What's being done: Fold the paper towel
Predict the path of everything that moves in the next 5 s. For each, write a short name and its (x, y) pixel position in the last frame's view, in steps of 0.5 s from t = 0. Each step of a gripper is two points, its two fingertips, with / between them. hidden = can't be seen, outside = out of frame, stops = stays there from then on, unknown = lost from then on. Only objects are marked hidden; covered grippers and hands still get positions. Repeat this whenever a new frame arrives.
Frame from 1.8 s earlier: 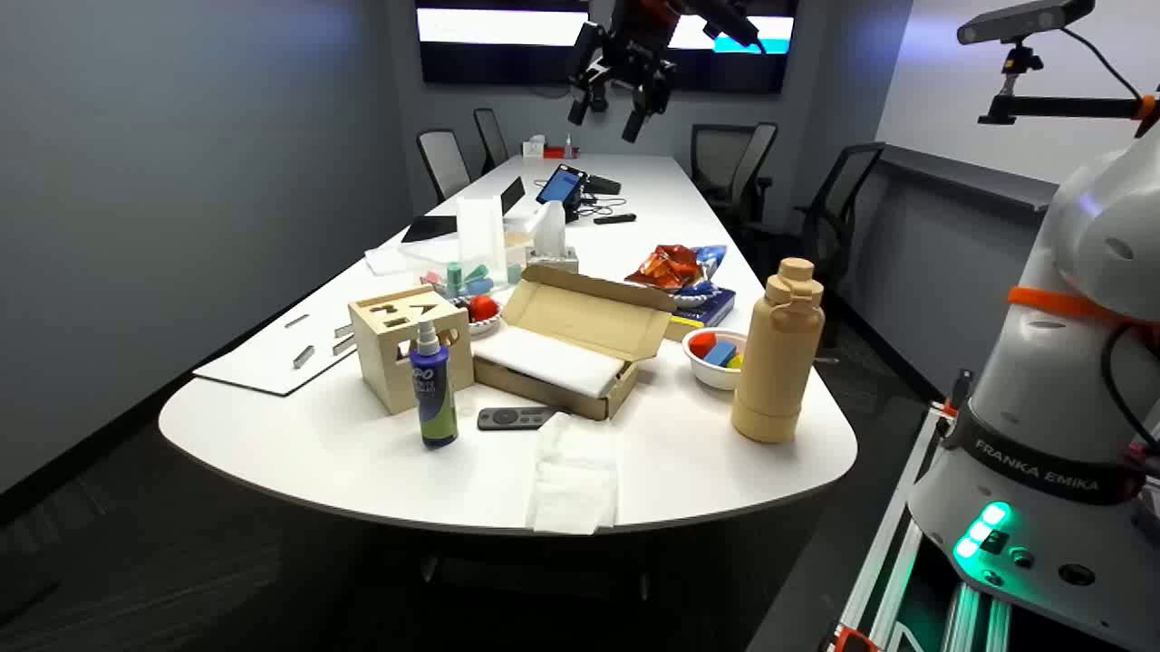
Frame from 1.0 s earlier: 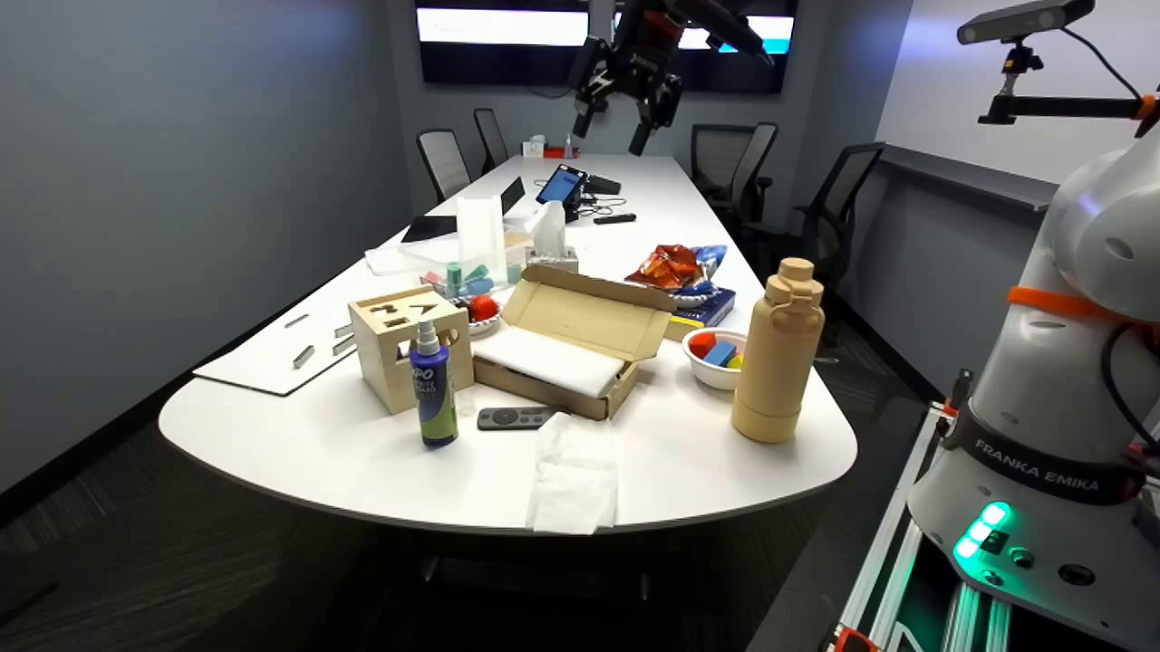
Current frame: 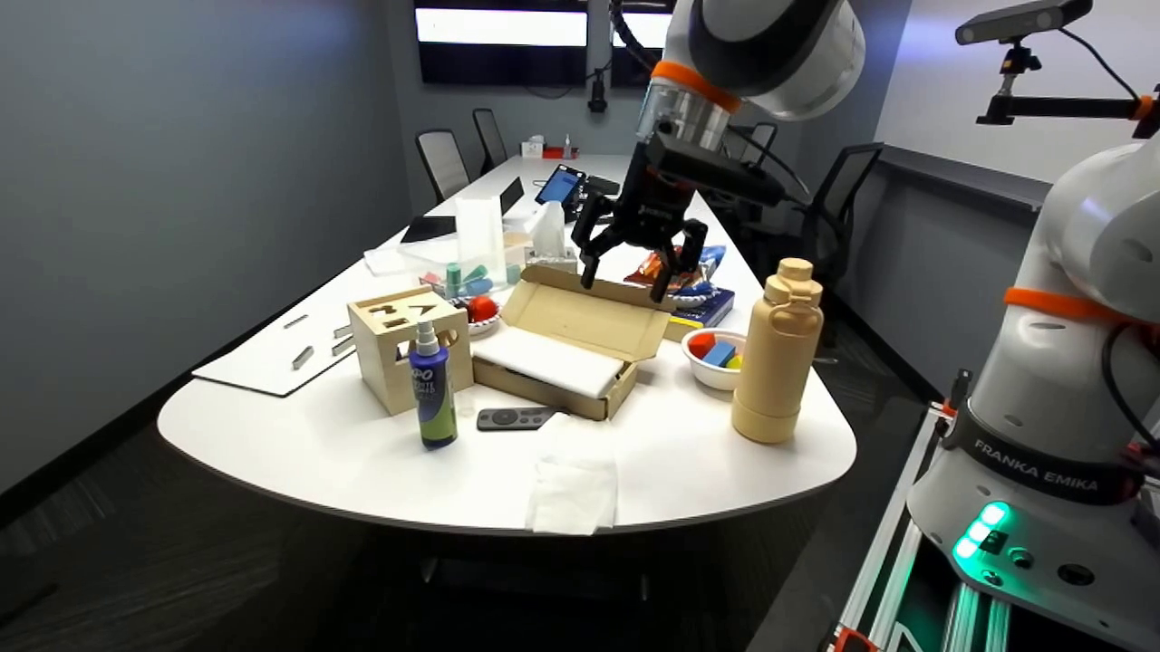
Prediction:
gripper: (653, 301)/(590, 289) (656, 371)/(590, 366) (667, 435)/(595, 430) (651, 466)/(578, 453) (640, 482)/(572, 471) (636, 502)/(570, 492) (635, 513)/(568, 503) (623, 514)/(557, 503) (606, 520)/(560, 512) (571, 512)/(563, 511) (569, 494)/(564, 493)

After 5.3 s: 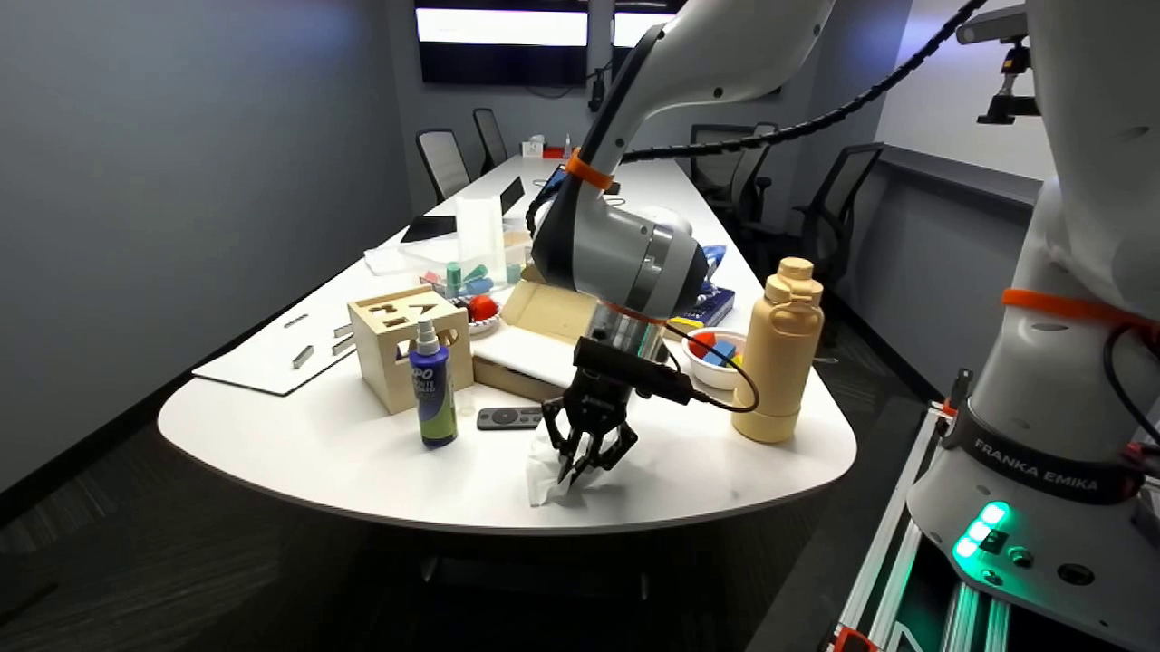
white paper towel: (562, 462) (563, 454) (563, 447) (568, 449) (575, 458) (567, 467) (547, 476) (537, 491) (533, 485) (530, 468) (526, 452)
gripper: (569, 486)/(565, 485) (557, 481)/(552, 479) (561, 465)/(556, 462) (572, 464)/(567, 462) (582, 473)/(577, 470) (578, 478)/(573, 475) (554, 484)/(549, 481) (544, 507)/(539, 504) (548, 511)/(544, 508) (539, 495)/(535, 492) (528, 464)/(524, 461)

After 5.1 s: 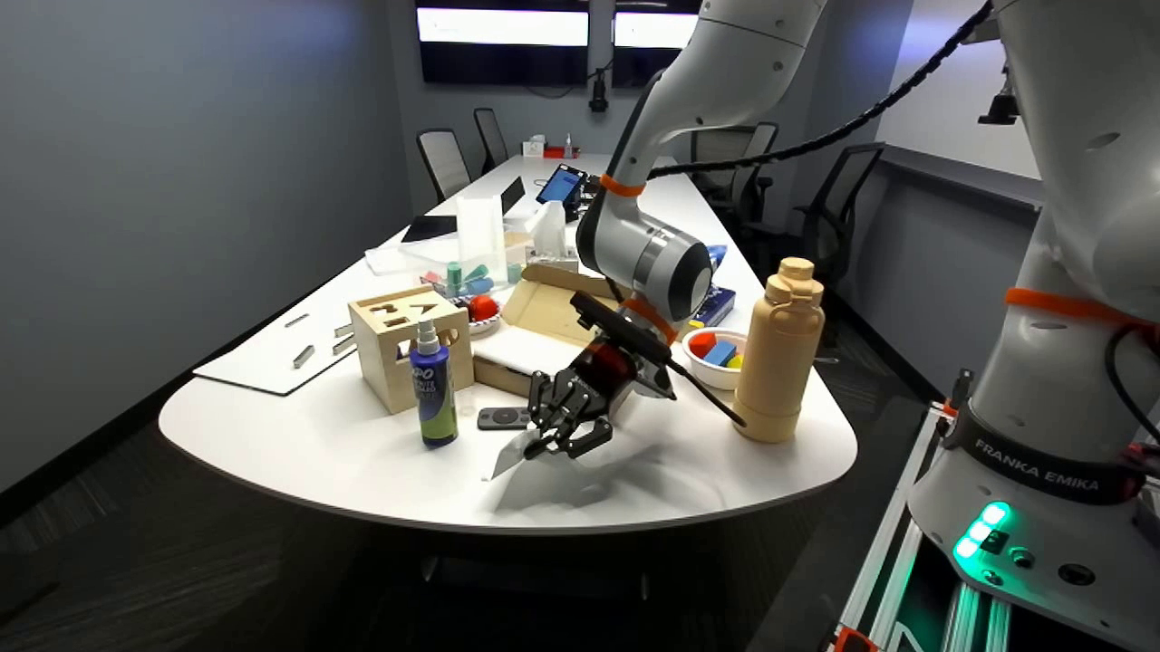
white paper towel: (526, 447) (507, 461) (493, 476) (511, 472) (520, 456) (524, 433) (534, 417) (557, 419) (574, 420) (575, 414) (575, 407)
gripper: (528, 462)/(524, 459) (513, 474)/(509, 471) (499, 489)/(495, 485) (523, 491)/(519, 488) (513, 463)/(510, 459) (521, 432)/(519, 429) (528, 423)/(526, 420) (551, 425)/(548, 422) (561, 421)/(559, 418) (573, 427)/(559, 407) (575, 424)/(558, 400)

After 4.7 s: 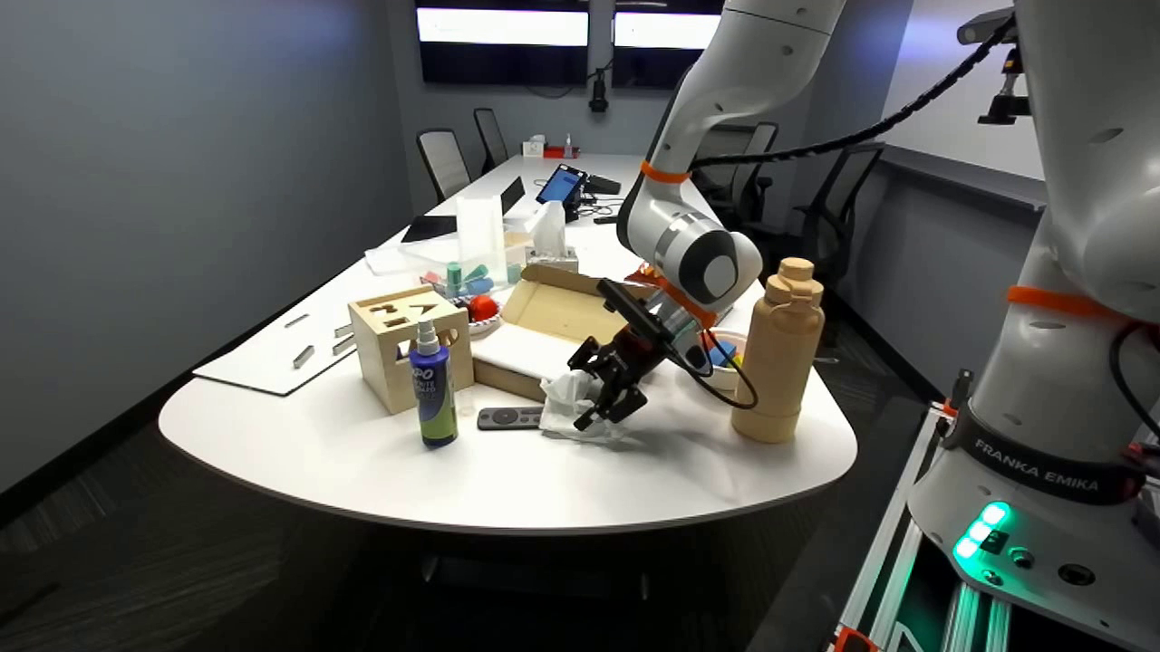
white paper towel: (576, 407) (575, 406) (575, 406) (576, 407) (576, 407) (578, 408) (579, 409) (583, 414) (589, 422) (601, 437) (593, 439)
gripper: (578, 429)/(558, 401) (574, 420)/(558, 396) (579, 397)/(552, 363) (561, 378)/(542, 360) (581, 396)/(531, 360) (603, 424)/(548, 393) (622, 437)/(566, 414) (634, 446)/(577, 428) (643, 461)/(584, 447) (655, 472)/(595, 463) (656, 467)/(595, 464)

